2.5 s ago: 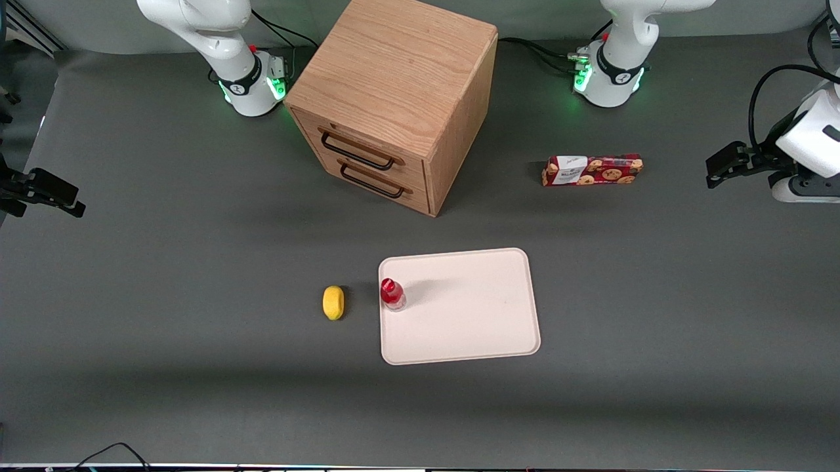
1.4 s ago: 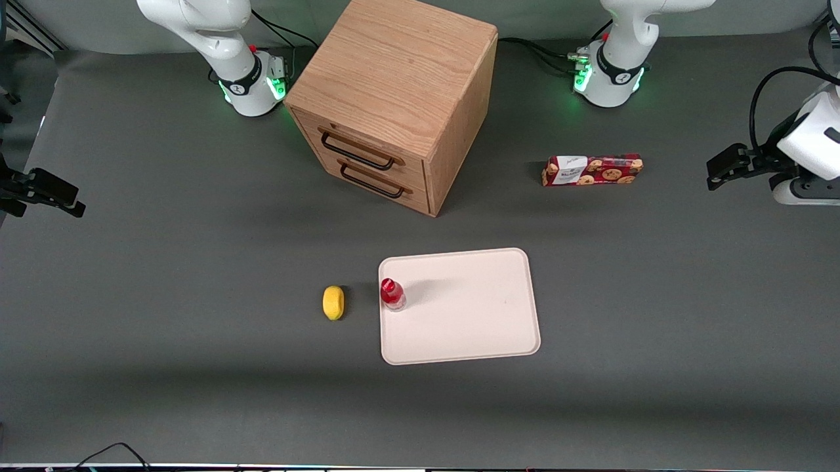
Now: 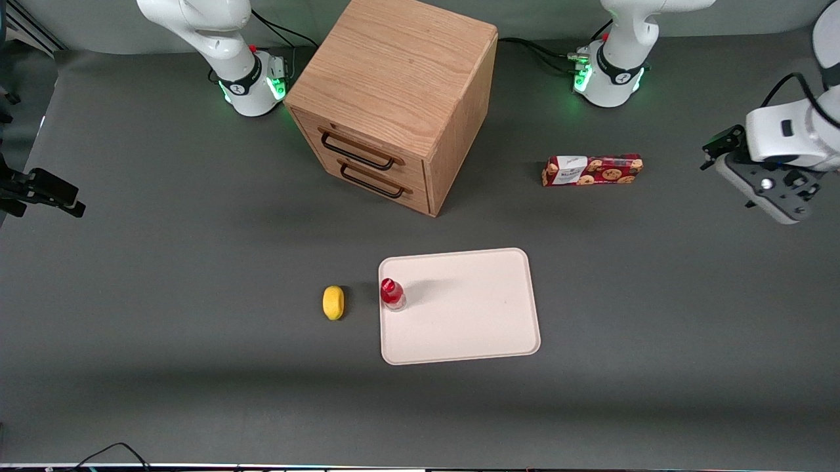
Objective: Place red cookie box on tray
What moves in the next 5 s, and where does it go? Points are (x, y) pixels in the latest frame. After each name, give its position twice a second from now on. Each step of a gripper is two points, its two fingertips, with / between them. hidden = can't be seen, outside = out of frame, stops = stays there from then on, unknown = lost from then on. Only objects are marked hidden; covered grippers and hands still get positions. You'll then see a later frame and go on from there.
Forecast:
gripper: (706, 167)/(748, 202) (660, 162)/(685, 197) (630, 152)/(651, 184) (602, 146)/(618, 176) (580, 145)/(592, 175) (578, 143)/(589, 173) (587, 144)/(597, 175) (589, 142)/(598, 173) (584, 152)/(592, 177) (587, 163)/(589, 172) (593, 172)/(594, 176)

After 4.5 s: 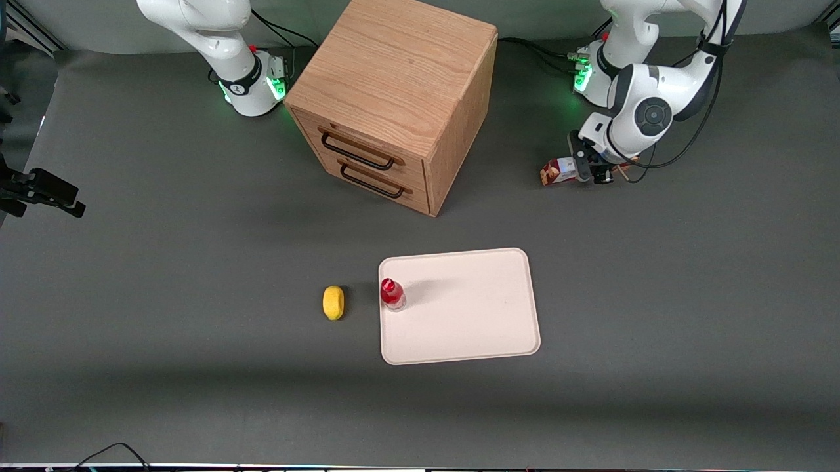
red cookie box: (591, 168) (594, 179) (606, 189) (599, 193) (591, 196) (583, 200) (551, 248) (523, 274) (511, 285) stops
gripper: (587, 163)/(590, 172) (594, 173)/(595, 176) (607, 185)/(608, 188) (641, 180)/(642, 184) (647, 176)/(650, 180) (587, 187)/(592, 189) (544, 240)/(549, 241) (515, 272)/(519, 272) (504, 284)/(508, 284) (505, 286)/(509, 286) (498, 290)/(520, 289)

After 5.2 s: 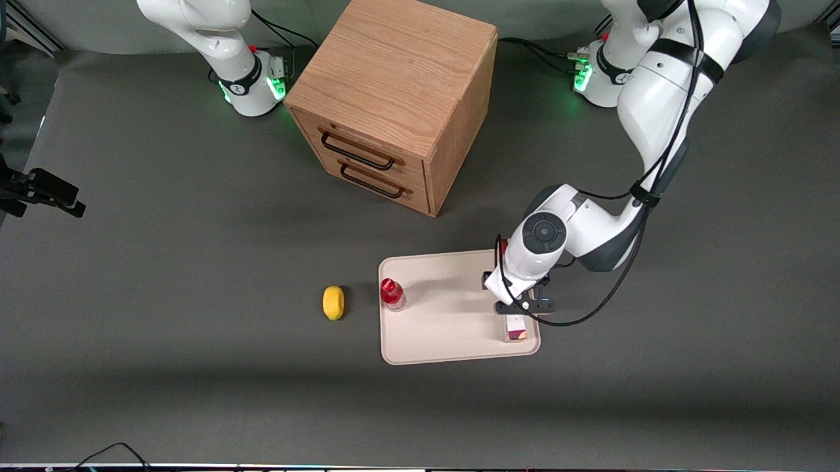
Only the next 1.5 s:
gripper: (494, 289)/(524, 288) (495, 295)/(533, 293) (547, 246)/(595, 246) (682, 172)/(742, 169)

